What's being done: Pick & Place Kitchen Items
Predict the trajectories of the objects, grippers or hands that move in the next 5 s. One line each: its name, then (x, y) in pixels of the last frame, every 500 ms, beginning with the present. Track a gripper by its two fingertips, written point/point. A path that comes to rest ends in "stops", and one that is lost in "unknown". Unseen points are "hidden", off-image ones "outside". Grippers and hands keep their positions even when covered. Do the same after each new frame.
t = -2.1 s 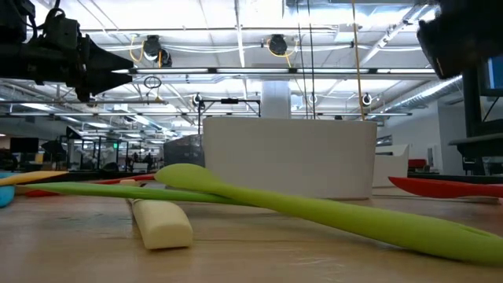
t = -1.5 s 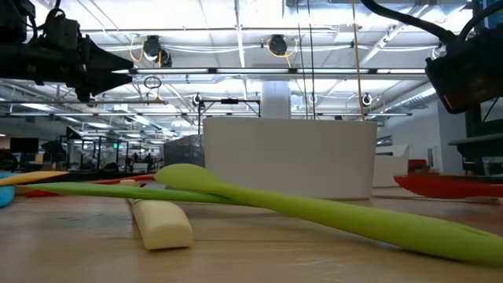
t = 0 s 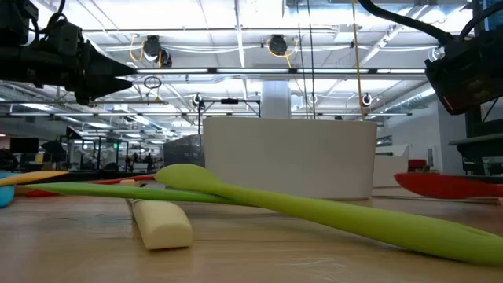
red silicone spoon: (483, 187) (483, 188) (483, 103) (446, 67) (418, 79) (395, 99) (372, 118) (369, 131) (371, 143) (372, 154) (373, 157)
robot's left gripper: (132, 84)/(133, 72) (132, 84)/(133, 72) (132, 84)/(133, 72) (132, 83)/(133, 71) (132, 83)/(133, 71) (132, 84)/(133, 71) (132, 84)/(133, 70) (132, 84)/(133, 70) (132, 84)/(133, 70) (132, 84)/(133, 70) (132, 70)/(132, 51)
robot's right gripper: outside outside outside (448, 57)/(449, 60) (397, 99)/(397, 99) (373, 112)/(371, 111) (371, 127)/(368, 126) (366, 132)/(363, 131) (361, 137)/(356, 135) (355, 131)/(347, 127) (359, 110)/(357, 107)

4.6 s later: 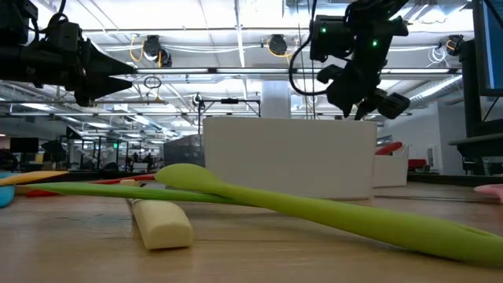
robot's left gripper: (132, 84)/(133, 70) (131, 63)/(130, 43) (131, 58)/(128, 36) (132, 66)/(131, 45) (132, 69)/(132, 52) stops
robot's right gripper: (355, 124)/(347, 119) (359, 103)/(358, 102) (353, 80)/(354, 80) (338, 60)/(338, 62) outside outside (280, 11)/(280, 18) (301, 125)/(302, 135) (272, 115)/(286, 155) (245, 132)/(262, 167) (248, 213)/(267, 231)

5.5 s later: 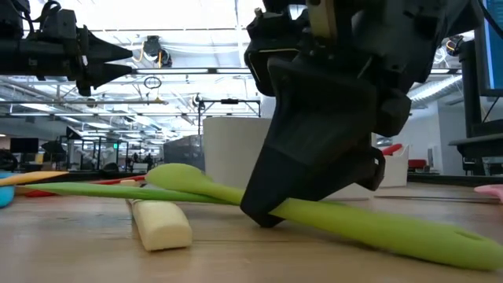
lime green silicone spoon: (325, 215) (326, 194) (358, 2) hidden hidden hidden hidden (371, 151) stops
slim green spatula: (179, 196) (163, 197) stops
cream-handled utensil: (160, 222) (132, 230) stops
robot's right gripper: (247, 242)/(257, 249) (240, 180)/(245, 186) outside (348, 49)/(349, 49) (361, 100)/(360, 99) (371, 137)/(369, 135) (353, 137)/(350, 135) (351, 139)/(346, 135) (351, 139)/(343, 131) (350, 120)/(346, 116) (363, 94)/(359, 100)

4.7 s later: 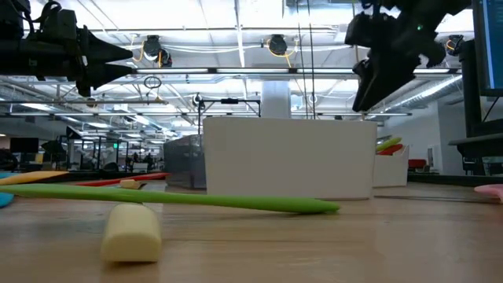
robot's right gripper: (355, 110)/(350, 110) (366, 85)/(366, 93) (442, 56)/(443, 57) outside (491, 32)/outside (482, 68)/outside (470, 122)/outside (486, 154)/outside (472, 184)/outside (479, 217)/outside (499, 225)/outside

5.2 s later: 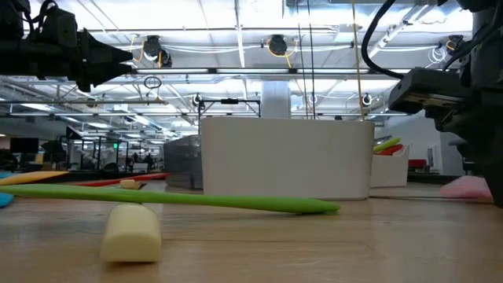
pink silicone spatula: (489, 190) (479, 152) (459, 87) (402, 68) (372, 63) (371, 47) (339, 73) (320, 89) (337, 96) (348, 96) (357, 94)
thin metal utensil with wooden handle: (452, 199) (442, 198) stops
robot's right gripper: outside (487, 165)/(490, 166) (461, 74)/(463, 75) (368, 68)/(369, 69) (352, 67)/(352, 69) (353, 37)/(353, 38) (331, 75)/(331, 75) (329, 101)/(329, 101) (353, 104)/(353, 104) (348, 102)/(347, 102) (370, 98)/(369, 99)

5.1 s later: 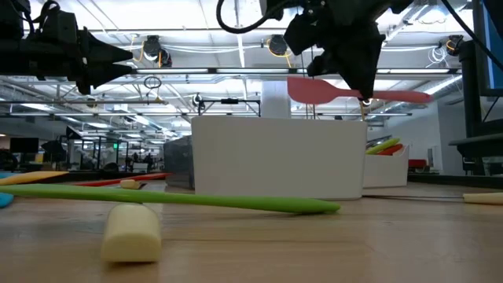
pink silicone spatula: (358, 94) (356, 108) (349, 111) (334, 102) (318, 92) (309, 91) (300, 90) (292, 87) (284, 84) (280, 85) (280, 87)
robot's left gripper: (132, 68)/(132, 56) (132, 68)/(132, 54) (125, 41)/(122, 20) (137, 66)/(138, 45) (170, 61)/(171, 42) (204, 66)/(202, 45) (230, 75)/(232, 54) (236, 72)/(238, 50) (235, 65)/(235, 62) (233, 68)/(233, 67) (236, 57)/(236, 56)
robot's right gripper: (370, 98)/(369, 98) (366, 113)/(365, 113) (356, 115)/(356, 115) (337, 102)/(337, 103) (328, 97)/(328, 97) (316, 97)/(315, 98) (301, 93)/(301, 94) (285, 87)/(285, 88) (279, 84)/(279, 85) (280, 82)/(280, 86) (296, 84)/(294, 93)

